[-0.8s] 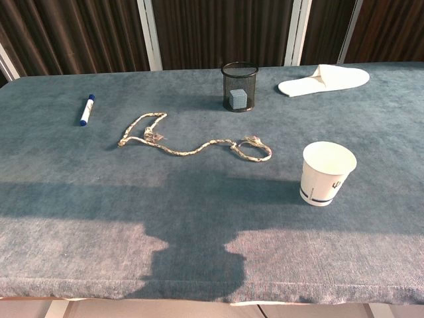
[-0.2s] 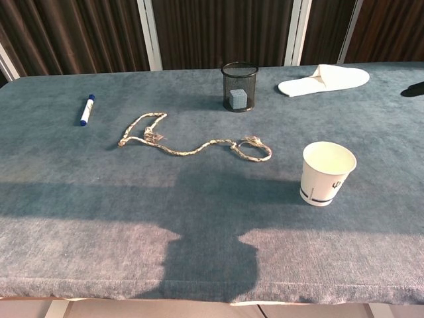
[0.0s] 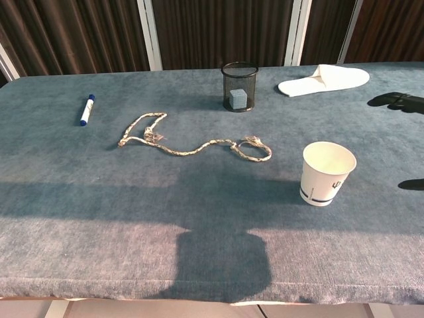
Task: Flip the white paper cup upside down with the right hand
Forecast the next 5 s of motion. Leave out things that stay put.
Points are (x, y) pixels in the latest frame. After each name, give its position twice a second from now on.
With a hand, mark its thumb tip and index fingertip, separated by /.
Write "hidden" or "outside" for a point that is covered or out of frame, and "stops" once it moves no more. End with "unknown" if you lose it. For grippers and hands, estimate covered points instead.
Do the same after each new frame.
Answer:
white paper cup: (325, 174) (325, 174) (327, 175) (334, 162) (354, 162) (364, 168) (358, 174) (358, 174) (359, 174) (358, 173) (358, 153)
right robot hand: (399, 185)/(369, 103) (351, 193)/(324, 134) (331, 197)/(309, 149) (332, 183)/(320, 138) (359, 181)/(343, 138) (376, 187)/(350, 137) (378, 191)/(338, 125) (388, 191)/(343, 130) (391, 195)/(355, 153) (386, 185)/(364, 153) (384, 155)/(362, 129)

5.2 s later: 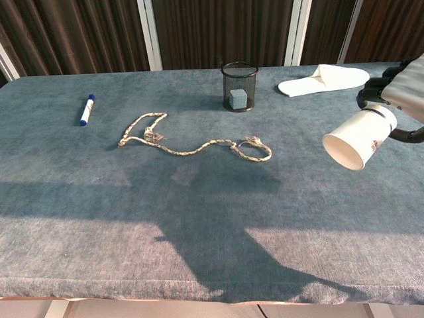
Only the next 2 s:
white paper cup: (360, 136) (342, 152) (335, 161) (336, 172) (337, 176)
right robot hand: (388, 133)/(362, 108) (361, 138)/(340, 115) (353, 146)/(326, 125) (368, 149)/(340, 89) (397, 135)/(369, 47)

